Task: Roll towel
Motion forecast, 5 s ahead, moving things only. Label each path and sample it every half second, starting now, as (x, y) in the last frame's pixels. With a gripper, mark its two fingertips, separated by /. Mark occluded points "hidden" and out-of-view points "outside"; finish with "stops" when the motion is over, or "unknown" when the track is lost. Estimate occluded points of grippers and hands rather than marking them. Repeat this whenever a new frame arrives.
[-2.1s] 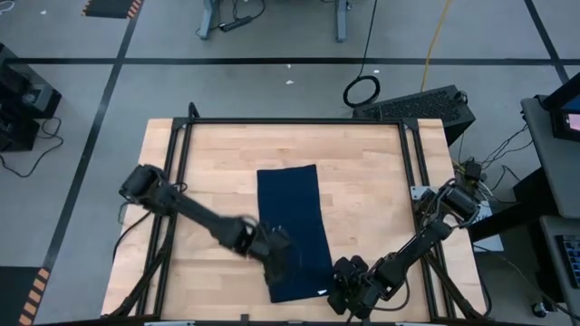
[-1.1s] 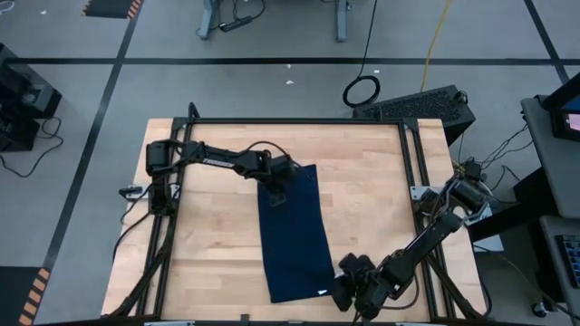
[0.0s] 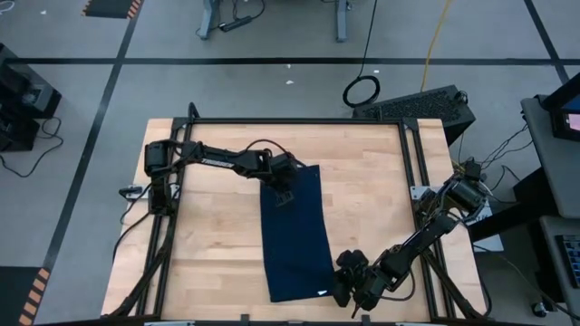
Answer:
robot's left gripper: (287, 185)/(290, 191) (288, 190)/(291, 196) (287, 189)/(290, 195) (286, 189)/(289, 195) (287, 188)/(290, 194) (288, 189)/(291, 195) (287, 187)/(290, 193) (280, 233)/(283, 241) (283, 245)/(284, 253) stops
robot's right gripper: (328, 280)/(329, 277) (331, 290)/(331, 290) (340, 291)/(340, 290) (355, 282)/(355, 281) (350, 284)/(355, 281) (346, 284)/(352, 282) (348, 286)/(354, 284) (342, 281)/(344, 280) (346, 276)/(346, 276) (351, 279)/(352, 279) (360, 280)/(360, 280)

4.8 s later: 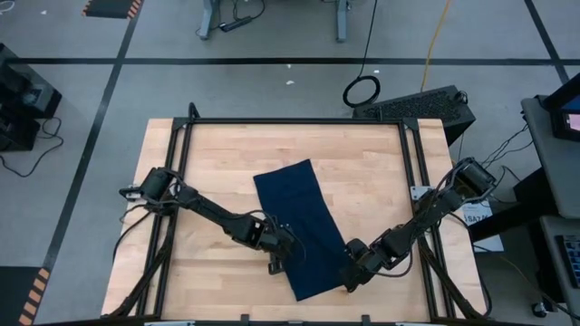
robot's left gripper: (284, 243)/(285, 251) (283, 244)/(284, 252) (282, 238)/(284, 246) (283, 242)/(286, 249) (271, 243)/(273, 250) (282, 242)/(285, 249) (296, 257)/(297, 264) (287, 257)/(288, 264) (292, 248)/(293, 255) (284, 267)/(285, 275) (282, 271)/(283, 279)
robot's right gripper: (353, 279)/(353, 279) (357, 283)/(357, 283) (325, 262)/(325, 262) (322, 225)/(322, 225) (334, 223)/(334, 223) (336, 230)/(336, 230) (333, 240)/(333, 240) (338, 241)/(338, 241) (336, 250)/(336, 250) (330, 257)/(330, 257) (334, 260)/(334, 260)

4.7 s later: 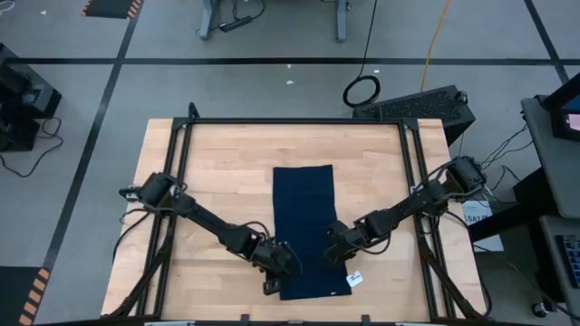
robot's left gripper: (283, 271)/(284, 278) (280, 269)/(281, 277) (284, 279)/(284, 287) (277, 283)/(276, 291) (281, 277)/(281, 285) (280, 266)/(280, 275) (293, 256)/(296, 262) (311, 225)/(316, 228) (303, 189)/(313, 189) (280, 170)/(290, 172) (270, 170)/(279, 174)
robot's right gripper: (333, 259)/(333, 259) (332, 260)/(332, 260) (337, 269)/(337, 269) (339, 271)/(339, 271) (333, 273)/(333, 273) (338, 280)/(338, 280) (351, 251)/(351, 251) (368, 231)/(368, 231) (373, 221)/(373, 221) (370, 201)/(370, 201) (361, 199)/(361, 199)

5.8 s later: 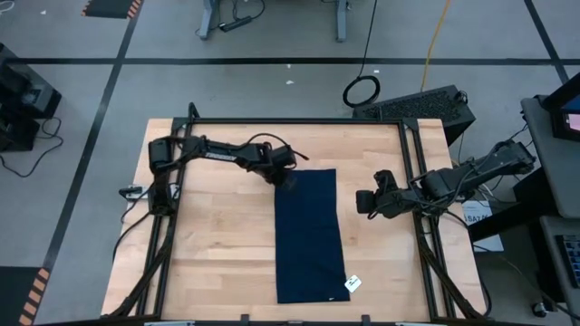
navy blue towel: (309, 237) (299, 215) (295, 206) stops
robot's left gripper: (281, 180)/(282, 181) (275, 160)/(275, 160) (269, 149)/(270, 149) (271, 160)/(271, 161) (265, 205)/(266, 205) (257, 235)/(257, 236) (256, 240)/(256, 241) (267, 244)/(267, 245) (271, 249)/(271, 250) (264, 256)/(263, 269) (263, 262)/(260, 276)
robot's right gripper: (357, 202)/(357, 202) (357, 203)/(357, 203) (357, 203)/(357, 203) (359, 210)/(359, 210) (360, 218)/(360, 218) (347, 209)/(347, 209) (342, 211)/(342, 211) (330, 221)/(330, 221) (338, 248)/(338, 248) (340, 258)/(338, 248) (324, 267)/(322, 253)

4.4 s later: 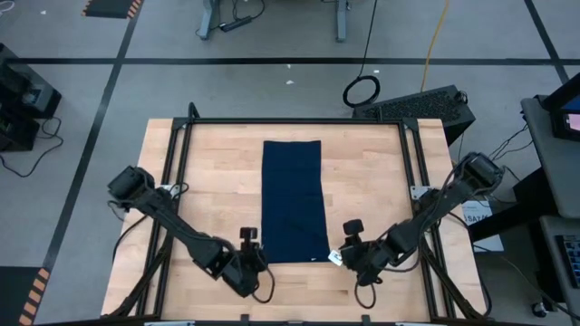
robot's left gripper: (265, 253)/(265, 263) (262, 263)/(260, 278) (265, 262)/(263, 276) (265, 267)/(263, 281) (267, 260)/(265, 273) (272, 255)/(271, 268) (267, 260)/(265, 273) (265, 253)/(263, 266) (267, 254)/(265, 262) (267, 256)/(267, 257) (266, 252)/(266, 252)
robot's right gripper: (342, 259)/(339, 250) (330, 268)/(327, 255) (321, 266)/(320, 253) (325, 268)/(325, 255) (325, 269)/(324, 255) (331, 263)/(329, 249) (332, 270)/(330, 256) (327, 262)/(325, 249) (322, 265)/(321, 251) (326, 272)/(324, 258) (332, 267)/(328, 254)

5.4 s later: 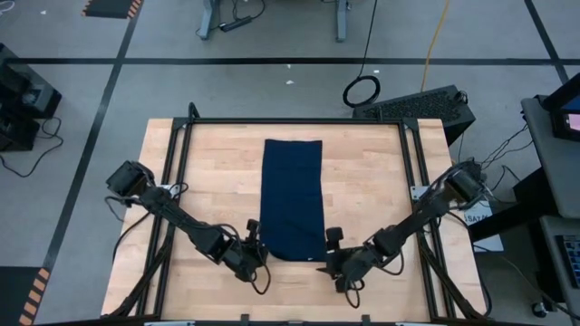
robot's left gripper: (267, 249)/(267, 249) (268, 250)/(268, 250) (268, 249)/(268, 250) (266, 248)/(266, 249) (269, 249)/(268, 250) (269, 250)/(269, 250) (268, 261)/(267, 262) (265, 247)/(265, 248) stops
robot's right gripper: (316, 268)/(314, 254) (296, 270)/(297, 252) (315, 266)/(315, 253) (322, 264)/(321, 250) (318, 266)/(316, 253) (316, 258)/(316, 257) (318, 271)/(318, 270) (320, 269)/(320, 269) (318, 265)/(318, 264) (323, 258)/(323, 246) (324, 267)/(324, 258)

